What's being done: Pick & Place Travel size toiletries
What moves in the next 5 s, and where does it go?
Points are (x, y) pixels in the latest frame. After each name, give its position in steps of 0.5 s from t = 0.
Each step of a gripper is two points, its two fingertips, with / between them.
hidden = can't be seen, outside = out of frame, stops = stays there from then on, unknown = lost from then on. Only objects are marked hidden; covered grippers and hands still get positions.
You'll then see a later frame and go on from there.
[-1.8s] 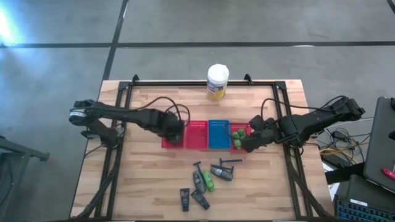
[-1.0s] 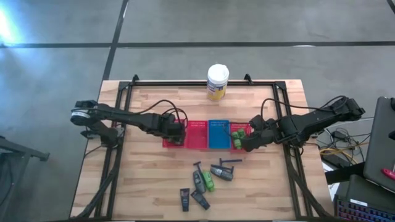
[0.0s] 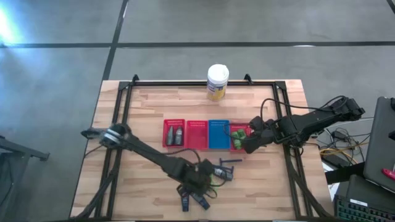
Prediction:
robot's left gripper: (207, 179)/(197, 187) (203, 183)/(194, 190) (197, 174)/(193, 182) (179, 130)/(187, 132) (174, 128)/(183, 128) (198, 140)/(201, 152) (193, 184)/(187, 196) (194, 175)/(190, 186) (226, 163)/(223, 175) (229, 169)/(226, 180) (225, 171)/(221, 182)
robot's right gripper: (244, 141)/(254, 132) (244, 142)/(255, 134) (244, 142)/(255, 134) (244, 140)/(254, 132) (244, 140)/(254, 132) (245, 142)/(254, 133) (243, 158)/(249, 146) (246, 176)/(250, 162) (254, 163)/(260, 150) (262, 151)/(269, 140) (262, 150)/(269, 140)

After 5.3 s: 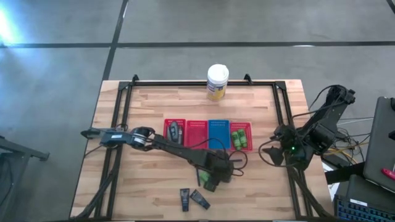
robot's left gripper: (223, 172)/(220, 180) (209, 144)/(213, 153) (172, 130)/(180, 131) (167, 128)/(176, 128) (170, 127)/(182, 129) (171, 125)/(182, 128) (174, 114)/(185, 116) (176, 120)/(186, 123) (184, 132)/(191, 138) (183, 154)/(185, 164) (163, 159)/(162, 170)
robot's right gripper: (263, 150)/(270, 139) (263, 148)/(271, 138) (263, 146)/(271, 136) (262, 145)/(271, 136) (261, 147)/(269, 138) (261, 148)/(269, 139) (260, 148)/(268, 140) (259, 151)/(268, 141) (260, 152)/(268, 142) (246, 171)/(254, 161) (214, 183)/(225, 174)

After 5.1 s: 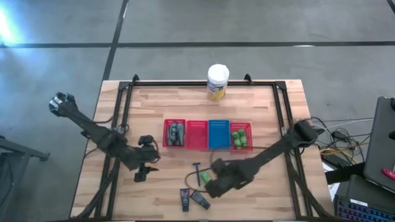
green bottle: (208, 181) hidden hidden hidden hidden hidden (235, 139) stops
black tube: (185, 199) (185, 199) (185, 199) (185, 199) (185, 199) (185, 199) (185, 199) hidden hidden hidden (194, 128)
robot's left gripper: (160, 158)/(159, 170) (156, 154)/(154, 165) (156, 154)/(155, 165) (158, 149)/(158, 160) (160, 150)/(160, 161) (166, 171)/(160, 182) (181, 192)/(172, 197) (191, 205)/(181, 209) (188, 205)/(182, 207) (199, 176)/(196, 181) (197, 121)/(201, 122)
robot's right gripper: (211, 185)/(221, 175) (205, 190)/(216, 180) (210, 184)/(214, 179) (233, 150)/(239, 149) (237, 138)/(244, 137) (230, 137)/(242, 134) (235, 148)/(250, 146) (245, 144)/(259, 142) (248, 144)/(262, 141) (247, 142)/(261, 139) (248, 132)/(260, 130)

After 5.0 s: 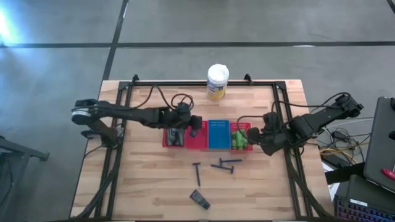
black tube: (194, 128) (198, 127) hidden hidden hidden hidden (200, 133) hidden hidden hidden (199, 136)
robot's left gripper: (197, 121)/(201, 122) (195, 122)/(201, 122) (197, 123)/(203, 128) (202, 122)/(208, 125) (205, 118)/(212, 122) (201, 118)/(207, 125) (199, 127)/(201, 135) (199, 125)/(202, 133) (197, 122)/(201, 130) (198, 121)/(202, 128) (199, 128)/(204, 134)
robot's right gripper: (248, 132)/(260, 130) (248, 132)/(261, 130) (247, 134)/(260, 131) (246, 134)/(259, 131) (246, 134)/(259, 132) (247, 135)/(259, 132) (246, 135)/(259, 132) (246, 136)/(259, 131) (246, 137)/(258, 130) (248, 134)/(259, 127) (251, 126)/(262, 119)

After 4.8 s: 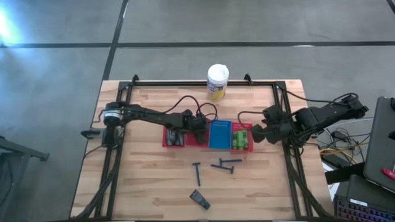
black tube: (200, 199) (200, 199) (200, 199) (200, 199) hidden hidden hidden hidden (193, 134) stops
robot's left gripper: (198, 123)/(203, 130) (200, 127)/(205, 132) (204, 150)/(203, 160) (206, 185)/(202, 194) (207, 200)/(200, 213) (207, 198)/(202, 208) (205, 185)/(205, 188) (204, 123)/(207, 124) (197, 127)/(202, 128) (204, 133)/(209, 138) (200, 176)/(195, 182)
robot's right gripper: (250, 128)/(261, 122) (252, 126)/(263, 119) (252, 129)/(262, 119) (252, 131)/(262, 123) (251, 135)/(262, 128) (250, 138)/(261, 130) (253, 135)/(263, 127) (255, 126)/(265, 119) (255, 127)/(265, 120) stops

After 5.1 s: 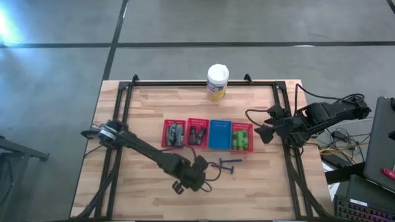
blue razor: hidden (197, 173) (199, 171) hidden (220, 126) (221, 136) stops
robot's left gripper: (200, 175)/(195, 181) (199, 168)/(194, 173) (197, 170)/(195, 172) (223, 144)/(224, 145) (222, 129)/(224, 129) (218, 129)/(221, 130) (222, 138)/(225, 140) (211, 176)/(212, 181) (186, 177)/(188, 182) (171, 157)/(173, 161) (170, 153)/(172, 157)
robot's right gripper: (254, 130)/(264, 122) (252, 134)/(262, 126) (253, 135)/(263, 126) (258, 127)/(267, 121) (258, 126)/(267, 119) (258, 126)/(267, 119) (258, 130)/(266, 122) (243, 163)/(248, 149) (232, 181)/(233, 165) (227, 177)/(229, 165) (226, 172)/(227, 165)

